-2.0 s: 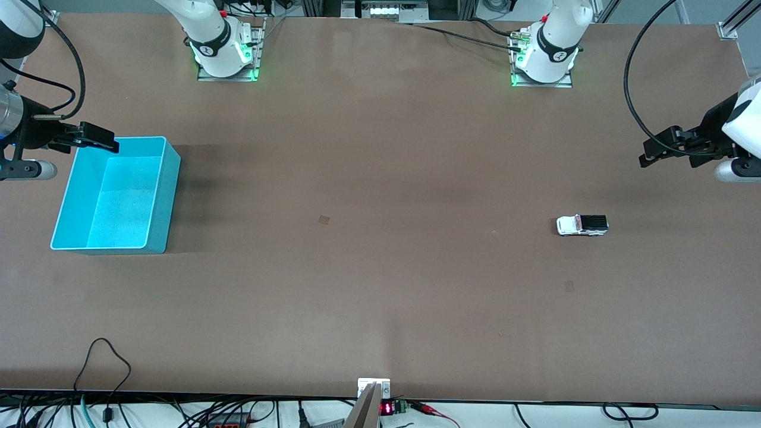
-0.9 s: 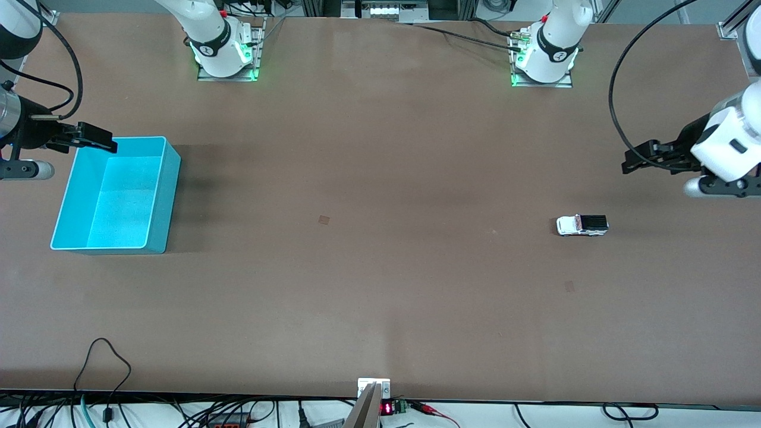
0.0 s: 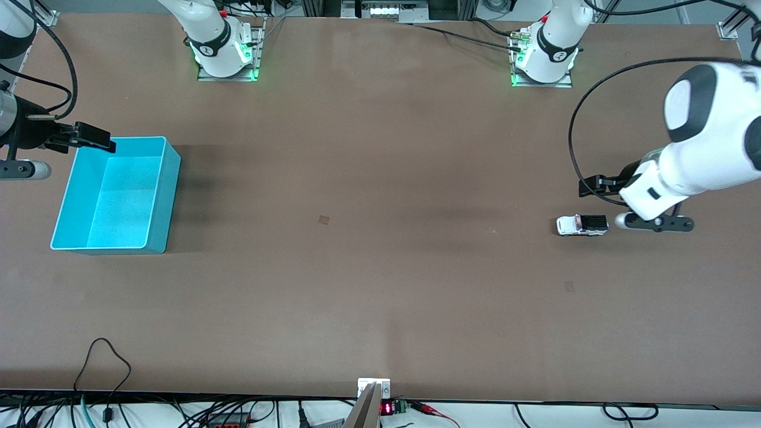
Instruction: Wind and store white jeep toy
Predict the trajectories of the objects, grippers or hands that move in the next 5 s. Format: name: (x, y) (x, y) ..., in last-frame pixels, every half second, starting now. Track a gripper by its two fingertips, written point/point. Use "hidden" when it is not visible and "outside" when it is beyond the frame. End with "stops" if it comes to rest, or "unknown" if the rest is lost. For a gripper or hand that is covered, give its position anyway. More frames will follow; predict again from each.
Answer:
robot's left gripper: (582, 192)/(620, 195) (574, 192)/(609, 203) (580, 201)/(606, 225) (591, 198)/(604, 228) (582, 205)/(586, 236) (586, 207)/(588, 237) (586, 207)/(588, 238) (587, 204)/(590, 234) (586, 206)/(589, 234) (584, 210)/(587, 233) (585, 215)/(586, 231)
robot's right gripper: (69, 149)/(112, 149) (73, 149)/(117, 148) (72, 149)/(115, 148) (77, 153)/(120, 153) (94, 146)/(135, 146) (105, 145)/(144, 144) (119, 132)/(157, 136) (138, 130)/(174, 138) stops

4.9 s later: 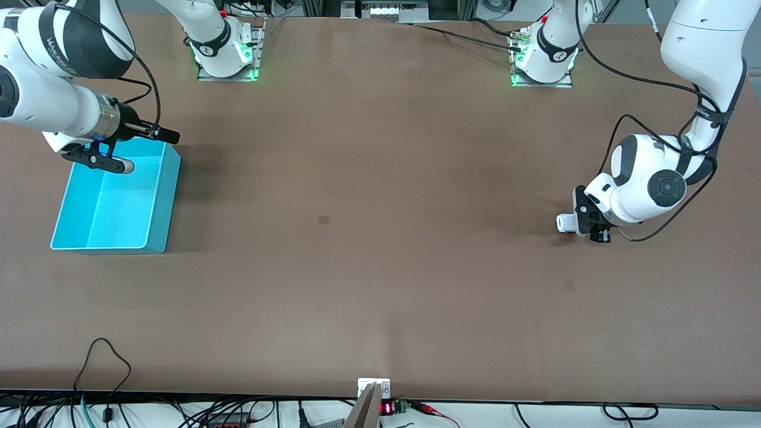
white jeep toy: (583, 222) (585, 220) (583, 218) (581, 216) (587, 216) (598, 216) (611, 215) (625, 214) (635, 214) (636, 213) (616, 212)
robot's left gripper: (584, 214)/(586, 231) (587, 212)/(589, 228) (583, 208)/(585, 225) (583, 209)/(585, 225) (589, 208)/(591, 224) (600, 207)/(603, 223) (613, 206)/(616, 222) (628, 206)/(630, 222) (638, 206)/(640, 222) (643, 206)/(644, 222) (644, 201)/(644, 231)

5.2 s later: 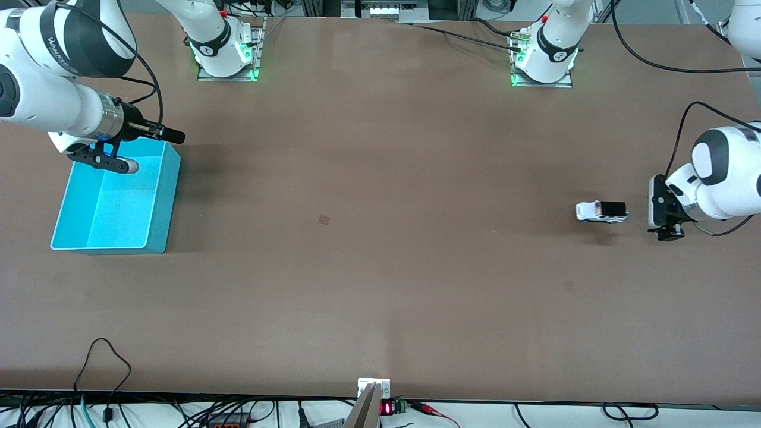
white jeep toy: (602, 212) (553, 209) (497, 207) (441, 205) (399, 203) (363, 202) (337, 201) stops
robot's left gripper: (650, 199)/(650, 230) (641, 203)/(639, 235) (598, 208)/(595, 241) (566, 205)/(566, 239) (552, 206)/(561, 241) (554, 220)/(583, 250) (578, 230)/(619, 247) (613, 215)/(659, 218) (636, 205)/(682, 205) (652, 194)/(698, 193) (649, 192)/(695, 190)
robot's right gripper: (146, 129)/(181, 138) (146, 129)/(181, 138) (146, 129)/(181, 138) (146, 129)/(181, 138) (146, 129)/(181, 138) (146, 129)/(181, 138) (146, 128)/(181, 138) (152, 127)/(186, 139) (184, 124)/(215, 143) (231, 128)/(253, 154) (276, 149)/(287, 179)

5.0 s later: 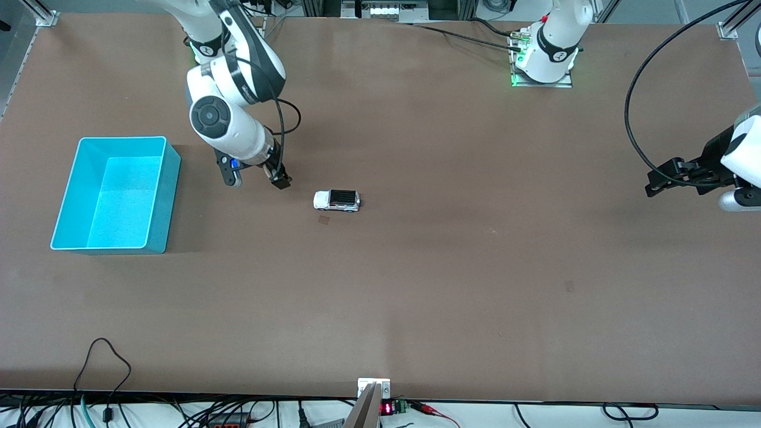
white jeep toy: (337, 201) (337, 201) (337, 201) (337, 201) (337, 201) (337, 201) (337, 201) (335, 201) (326, 202) (304, 200) (282, 197)
robot's right gripper: (277, 149)/(287, 179) (295, 164)/(302, 195) (314, 178)/(317, 209) (326, 184)/(328, 214) (333, 185)/(332, 215) (334, 186)/(334, 215) (337, 193)/(337, 210) (336, 193)/(336, 210) (323, 195)/(325, 212) (304, 194)/(307, 212) (277, 189)/(282, 207)

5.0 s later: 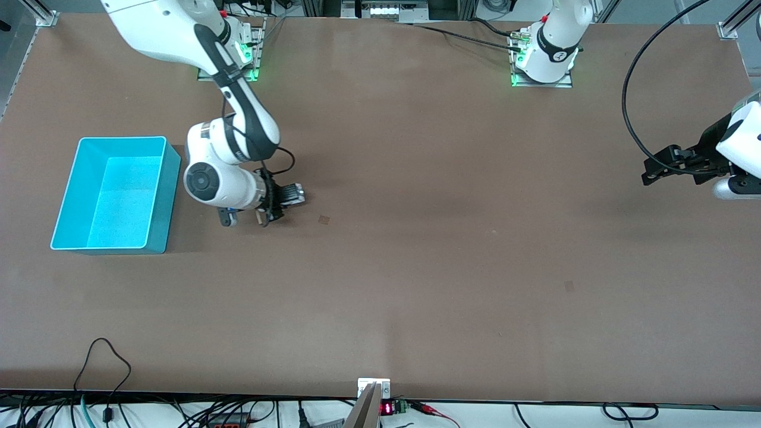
white jeep toy: (282, 197) (210, 189) (142, 176) (95, 172) (107, 188) (123, 197) (133, 200) (139, 202) stops
robot's right gripper: (276, 189)/(281, 207) (206, 182)/(216, 198) (123, 171)/(141, 180) (82, 174)/(103, 176) (100, 191)/(120, 191) (117, 200)/(135, 199) (125, 202)/(143, 200) (119, 203)/(148, 200) (94, 201)/(127, 198) (51, 181)/(92, 177) (15, 157)/(65, 152)

